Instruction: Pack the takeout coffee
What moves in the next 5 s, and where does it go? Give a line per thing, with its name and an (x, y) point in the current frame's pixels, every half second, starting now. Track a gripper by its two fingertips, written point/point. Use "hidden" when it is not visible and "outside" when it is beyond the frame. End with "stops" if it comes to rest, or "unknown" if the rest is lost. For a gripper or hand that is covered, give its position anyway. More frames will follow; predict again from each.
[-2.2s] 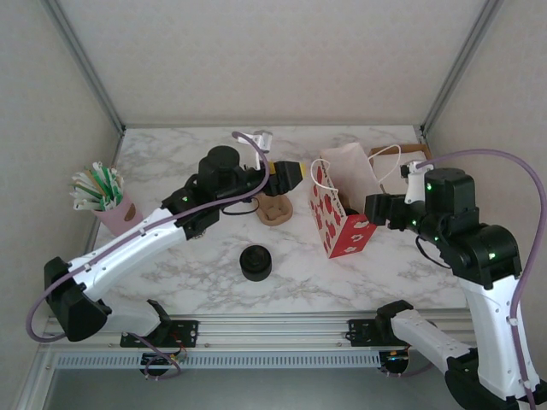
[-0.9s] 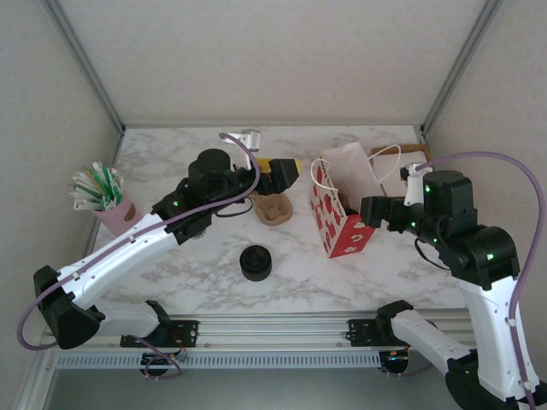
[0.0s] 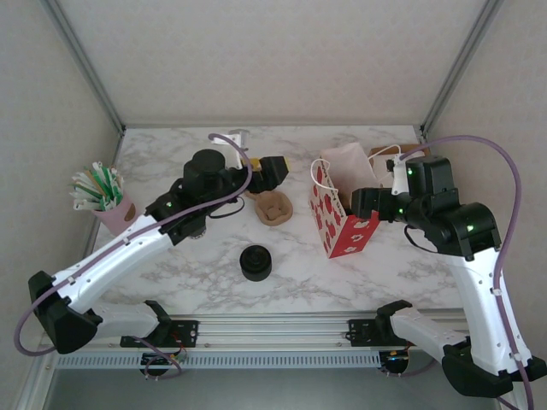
robot's left gripper: (258, 160)/(285, 159) (193, 168)/(222, 160) (150, 182)/(182, 166) (102, 183)/(130, 163) (73, 175)/(93, 158) (70, 186)/(82, 174) (80, 178)/(90, 168) (82, 172)/(88, 166) (83, 174)/(88, 169) (85, 174)/(85, 174) (71, 164)/(71, 164)
robot's right gripper: (358, 198)/(394, 198) (382, 198)/(422, 200) (400, 220)/(439, 230) (391, 230)/(427, 243) (369, 241)/(399, 252) (345, 246)/(371, 251) (336, 249)/(360, 251) stops

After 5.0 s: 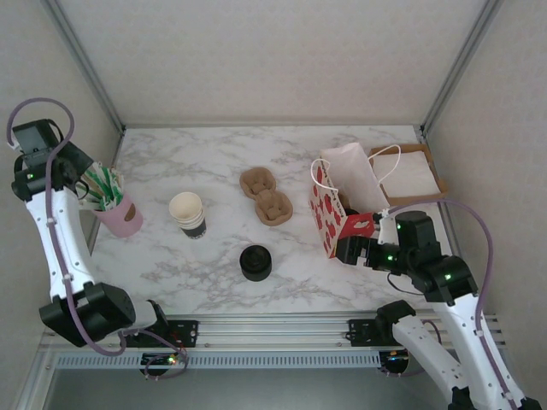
brown stirrer stick: (98, 184) (99, 184) (101, 184) (102, 183) (104, 182) (106, 181) stops
robot's left gripper: (70, 164)/(70, 164) (74, 164)/(74, 164) (73, 159)/(73, 159) (74, 163)/(74, 163) (83, 176)/(89, 170) (83, 178)/(93, 167) (96, 161)/(107, 150) (100, 160)/(107, 154) (101, 162)/(109, 155) (105, 164)/(110, 160) (102, 157)/(102, 157)
robot's right gripper: (337, 247)/(362, 251) (355, 236)/(387, 243) (365, 225)/(401, 233) stops

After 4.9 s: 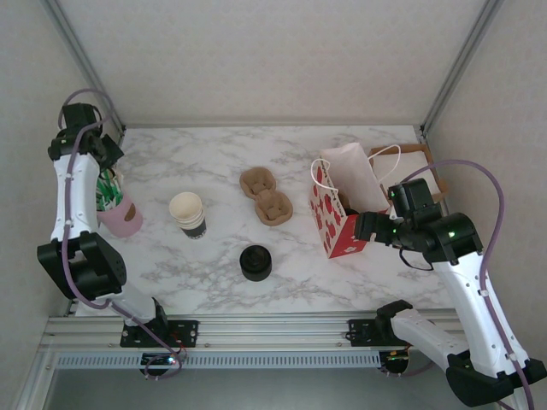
brown stirrer stick: (109, 181) (104, 171) (123, 144) (159, 120) (242, 122) (325, 124) (346, 138) hidden hidden hidden hidden
robot's left gripper: (105, 160)/(105, 160) (89, 134)/(89, 134) (104, 114)/(104, 114) (143, 89)/(143, 89) (289, 83)/(289, 83) (343, 93)/(343, 93) (353, 115)/(353, 115) (347, 133)/(361, 132) (325, 127)/(355, 128) (261, 117)/(289, 111) (231, 123)/(256, 113)
robot's right gripper: (363, 227)/(399, 234) (369, 223)/(406, 229) (372, 223)/(410, 225) (369, 217)/(407, 219) (366, 215)/(404, 217) (367, 217)/(404, 219) (365, 216)/(403, 217) (360, 210)/(398, 211) (367, 200)/(406, 202) (383, 183)/(424, 188) (417, 154)/(454, 172)

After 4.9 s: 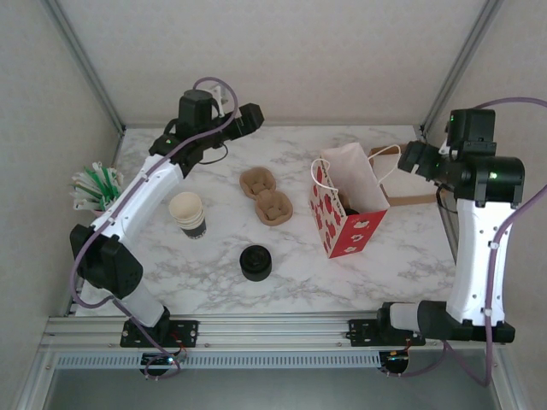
white paper napkin: (405, 174) (405, 174) (405, 174) (405, 174) (405, 174) (405, 174) (413, 157) (427, 128) (447, 102) (419, 119) (387, 142)
robot's left gripper: (235, 124)/(260, 113) (231, 127)/(255, 116) (235, 133)/(259, 123) (237, 136)/(259, 125) (238, 139)/(260, 129) (239, 140)/(261, 129) (239, 140)/(261, 129) (238, 143)/(260, 132) (230, 137)/(252, 127) (225, 142)/(247, 133) (223, 148)/(245, 139)
robot's right gripper: (412, 160)/(451, 176) (414, 147)/(440, 163) (408, 153)/(423, 165) (396, 162)/(409, 171) (386, 178)/(399, 186) (391, 179)/(394, 181) (398, 167)/(398, 167) (421, 134)/(421, 134) (443, 111)/(443, 111) (418, 141)/(418, 141) (392, 164)/(392, 164)

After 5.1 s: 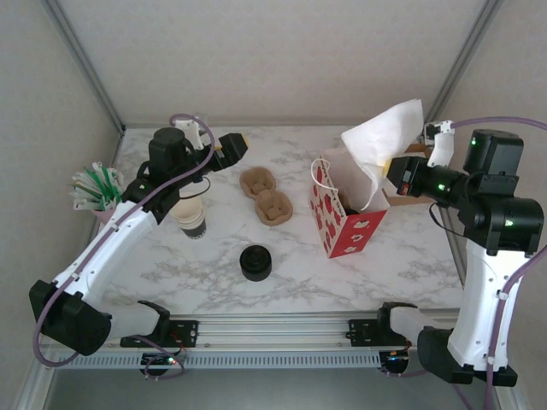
white paper napkin: (381, 146) (353, 161) (351, 174) (351, 177) stops
robot's left gripper: (223, 148)/(245, 140) (225, 152)/(247, 143) (226, 155)/(249, 146) (245, 161)/(267, 155) (246, 161)/(268, 155) (230, 152)/(254, 144) (189, 158)/(215, 149) (162, 188)/(189, 173) (151, 200)/(179, 182) (137, 205)/(162, 184) (133, 218)/(156, 196)
robot's right gripper: (388, 166)/(388, 166) (362, 176)/(362, 176) (363, 185)/(363, 185) (355, 196)/(355, 196) (350, 196)/(359, 195) (358, 179)/(382, 179) (372, 185)/(411, 188) (390, 203)/(429, 213) (404, 201)/(440, 216) (431, 204)/(458, 230) (423, 215)/(446, 241)

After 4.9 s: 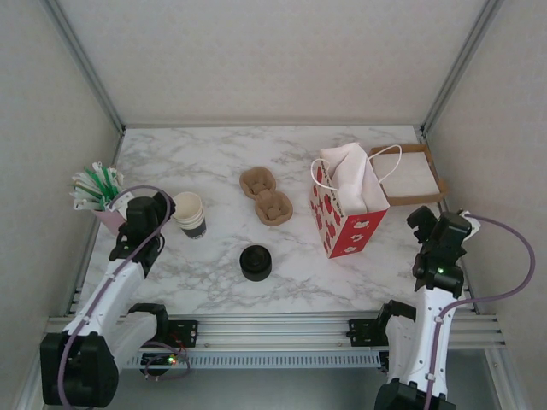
robot's left gripper: (135, 218)/(158, 197) (134, 208)/(158, 188) (130, 198)/(157, 181) (129, 201)/(157, 188) (133, 192)/(163, 182) (100, 203)/(125, 181) (120, 225)/(146, 206) (134, 215)/(160, 201) (137, 203)/(164, 193) stops
robot's right gripper: (425, 214)/(447, 240) (417, 221)/(438, 245) (412, 210)/(434, 232) (395, 209)/(419, 227) (393, 204)/(418, 220) (393, 203)/(418, 219) (392, 202)/(417, 218) (378, 199)/(405, 210) (370, 198)/(399, 206) (366, 199)/(394, 205) (365, 199)/(393, 204)

